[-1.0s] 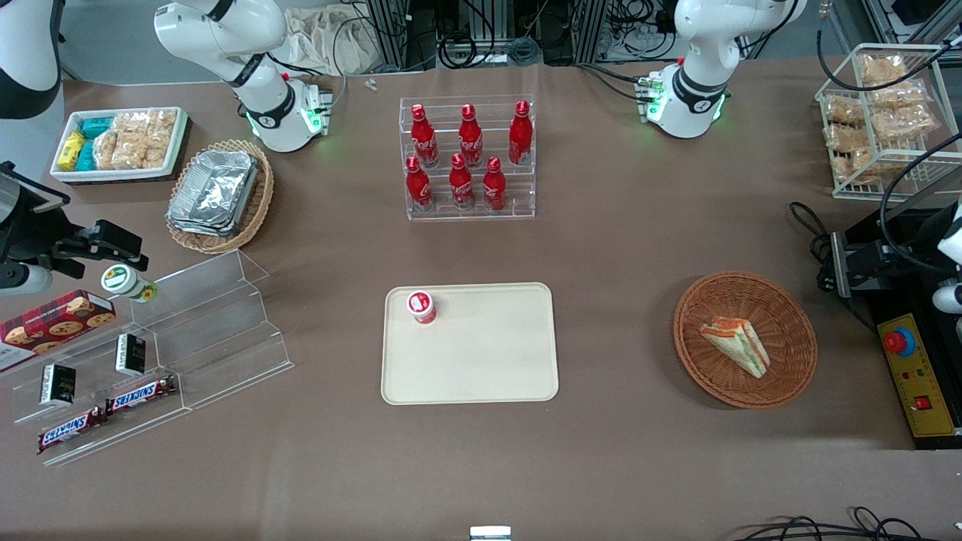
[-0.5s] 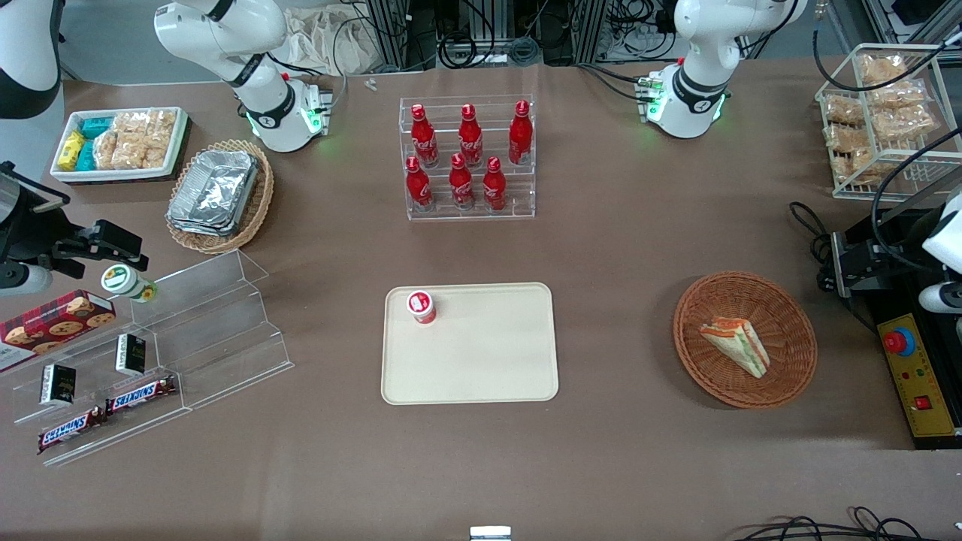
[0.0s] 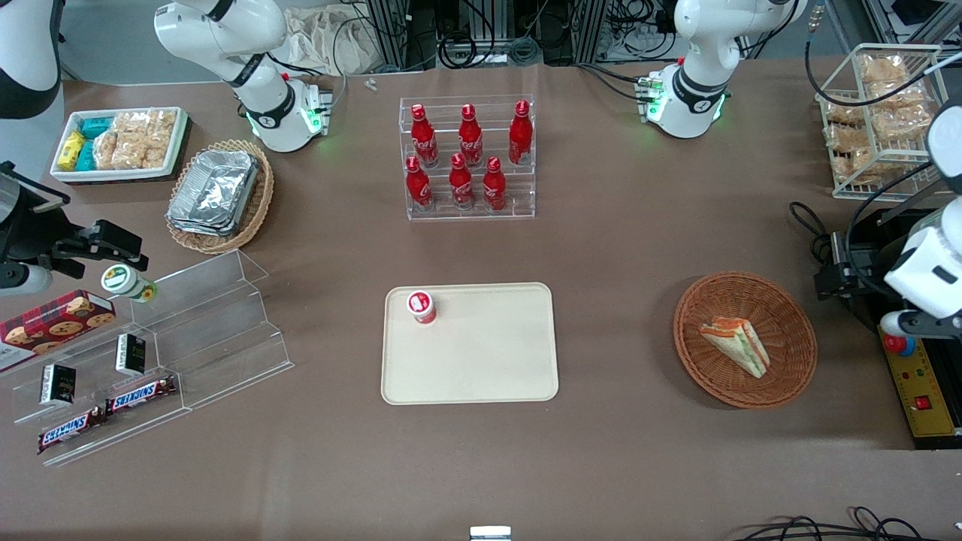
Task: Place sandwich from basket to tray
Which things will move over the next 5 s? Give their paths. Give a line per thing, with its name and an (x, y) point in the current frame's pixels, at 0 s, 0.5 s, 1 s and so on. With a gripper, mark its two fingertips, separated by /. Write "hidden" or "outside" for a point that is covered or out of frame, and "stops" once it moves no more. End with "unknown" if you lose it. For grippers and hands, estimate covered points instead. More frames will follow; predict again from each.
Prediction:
wrapped triangular sandwich: (737, 344) (737, 344) (737, 344) (737, 344) (737, 344) (737, 344) (743, 341) (759, 308) (712, 278) (640, 295) (582, 311)
gripper: (818, 297)/(879, 298) (789, 315)/(841, 306) (770, 314)/(816, 299) (744, 340)/(776, 313) (738, 353)/(761, 320) (732, 355)/(754, 323) (742, 344)/(750, 333) (762, 309)/(768, 302) (714, 275)/(721, 270) (639, 275)/(647, 272) (562, 305)/(570, 304)

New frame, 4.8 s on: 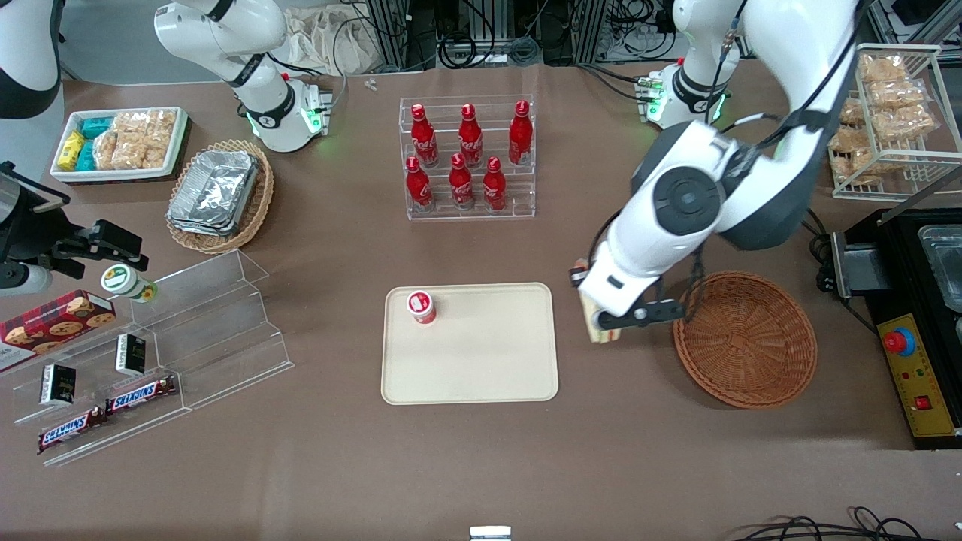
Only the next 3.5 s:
wrapped triangular sandwich: (598, 305) (561, 319) (529, 331) stops
gripper: (594, 290)/(602, 289) (537, 315)/(544, 315) (528, 319)/(534, 319) (521, 321)/(542, 322) (550, 310)/(596, 307) (653, 267)/(709, 268) (753, 237)/(817, 228) (785, 239)/(849, 228)

